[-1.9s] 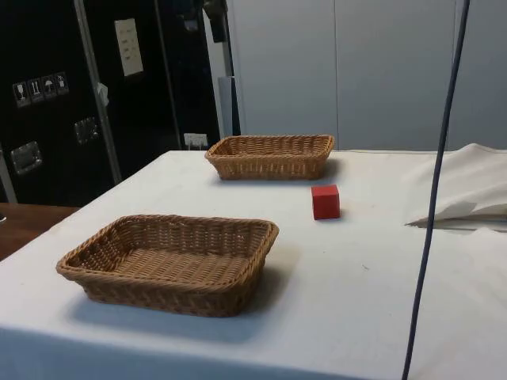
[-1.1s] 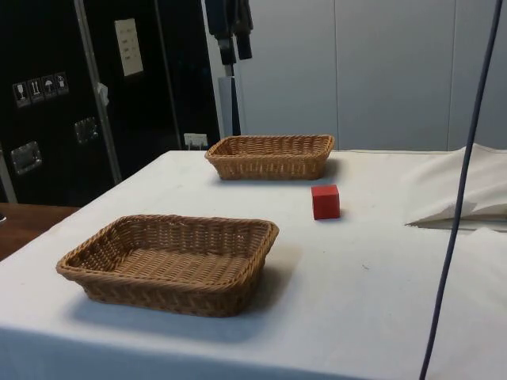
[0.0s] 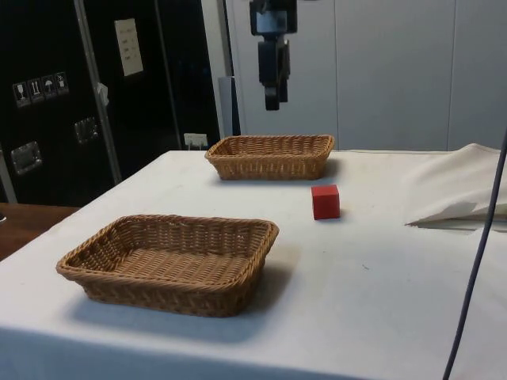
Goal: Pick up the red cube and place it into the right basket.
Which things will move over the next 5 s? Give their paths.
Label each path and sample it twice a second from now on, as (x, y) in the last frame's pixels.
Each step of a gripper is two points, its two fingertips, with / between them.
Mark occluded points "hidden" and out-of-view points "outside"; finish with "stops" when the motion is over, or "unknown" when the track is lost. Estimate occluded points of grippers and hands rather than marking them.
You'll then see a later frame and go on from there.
red cube: (326, 202) (326, 202) (326, 202) (326, 202) (326, 202) (326, 202) (325, 201) (323, 200) (318, 190) (305, 166) (290, 140)
black robot gripper: (273, 109)/(281, 101) (289, 124)/(293, 116) (304, 143)/(303, 132) (318, 161)/(313, 149) (323, 180)/(316, 166) (326, 199)/(319, 184) (327, 210)/(320, 195) (325, 209)/(320, 197) (319, 199)/(316, 189) (305, 173)/(304, 165) (289, 147)/(289, 140)

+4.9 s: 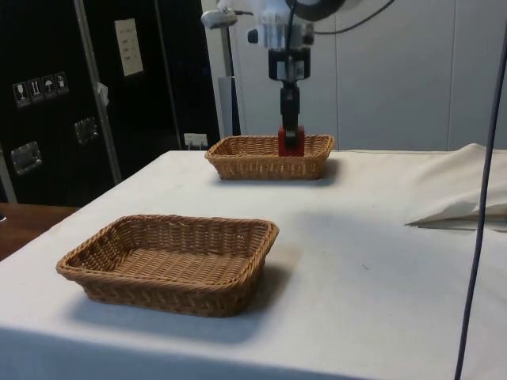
red cube: (292, 141) (280, 138) (269, 134) (271, 134) (274, 132) (278, 141) (278, 148) (276, 151) stops
black robot gripper: (291, 147)/(291, 140) (279, 144)/(280, 137) (268, 140)/(270, 134) (270, 139)/(272, 134) (273, 137)/(275, 132) (276, 147)/(278, 142) (275, 154)/(280, 146) (271, 149)/(279, 139) (265, 131)/(274, 121) (256, 122)/(266, 113) (243, 125)/(254, 116)

